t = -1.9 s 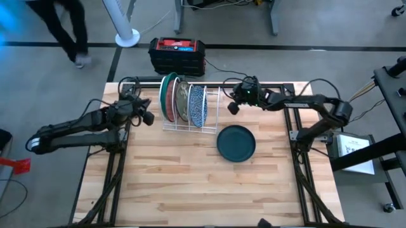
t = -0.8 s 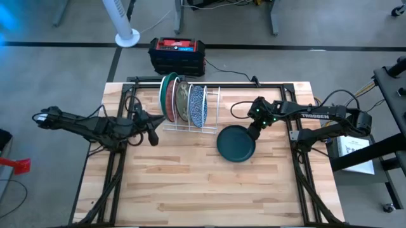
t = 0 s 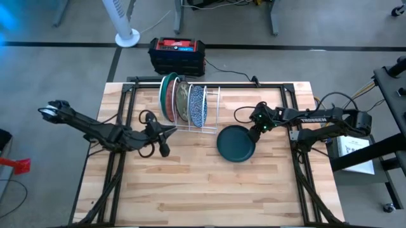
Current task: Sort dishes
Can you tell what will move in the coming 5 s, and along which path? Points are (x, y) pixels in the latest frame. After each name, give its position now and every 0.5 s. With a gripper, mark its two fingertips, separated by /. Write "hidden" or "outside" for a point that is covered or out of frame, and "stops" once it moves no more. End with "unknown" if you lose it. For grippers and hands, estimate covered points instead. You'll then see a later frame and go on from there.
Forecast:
dark teal plate: (236, 144) (240, 145) (237, 142) (228, 137) (218, 140) (211, 137) (206, 127) (207, 117) (211, 108) (216, 101) (214, 96)
robot's left gripper: (175, 126)/(176, 128) (180, 129)/(181, 131) (194, 142)/(195, 144) (200, 145)/(204, 151) (202, 145)/(207, 154) (197, 138)/(199, 140) (191, 131)/(192, 131) (192, 113)/(193, 114) (193, 103)/(194, 103) (204, 103)/(205, 104) (203, 100)/(204, 100)
robot's right gripper: (247, 133)/(250, 130) (249, 133)/(249, 132) (244, 125)/(244, 125) (239, 120)/(239, 120) (229, 125)/(229, 125) (225, 125)/(225, 125) (230, 113)/(232, 111) (246, 105)/(251, 102) (245, 109)/(250, 106) stops

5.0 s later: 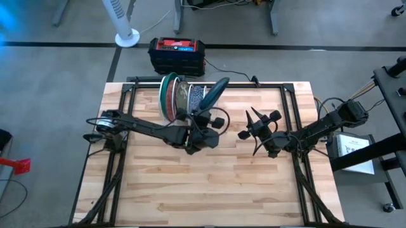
dark teal plate: (214, 96) (212, 92) (211, 95) (210, 97) (210, 100) (214, 100) (216, 103) (216, 108) stops
robot's left gripper: (203, 100)/(204, 100) (202, 96)/(203, 96) (201, 99)/(202, 99) (201, 102)/(202, 102) (202, 107)/(204, 107) (204, 105)/(206, 105) (206, 106)/(208, 107) (203, 106)/(210, 108) (203, 103)/(211, 107) (183, 111)/(190, 114) (170, 111)/(170, 111)
robot's right gripper: (246, 111)/(250, 108) (246, 111)/(251, 108) (246, 112)/(250, 109) (246, 112)/(250, 109) (245, 113)/(249, 110) (245, 113)/(249, 110) (245, 113)/(249, 110) (245, 113)/(249, 110) (238, 118)/(241, 115) (232, 111)/(232, 110) (228, 103)/(228, 103)

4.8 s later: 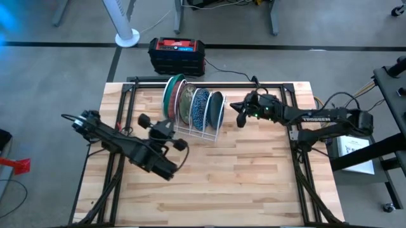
robot's left gripper: (178, 113)/(178, 113) (163, 108)/(163, 108) (162, 107)/(162, 107) (164, 111)/(164, 111) (212, 150)/(212, 150) (187, 130)/(187, 130) (163, 125)/(163, 125) (160, 132)/(160, 132) (153, 113)/(153, 113) (133, 97)/(133, 97) (129, 94)/(129, 94)
robot's right gripper: (230, 105)/(230, 105) (222, 100)/(222, 100) (221, 91)/(221, 91) (232, 99)/(232, 99) (239, 107)/(239, 107) (245, 118)/(245, 118) (240, 122)/(240, 122) (252, 128)/(252, 128) (259, 130)/(259, 130) (257, 134)/(257, 134) (257, 134)/(257, 134)

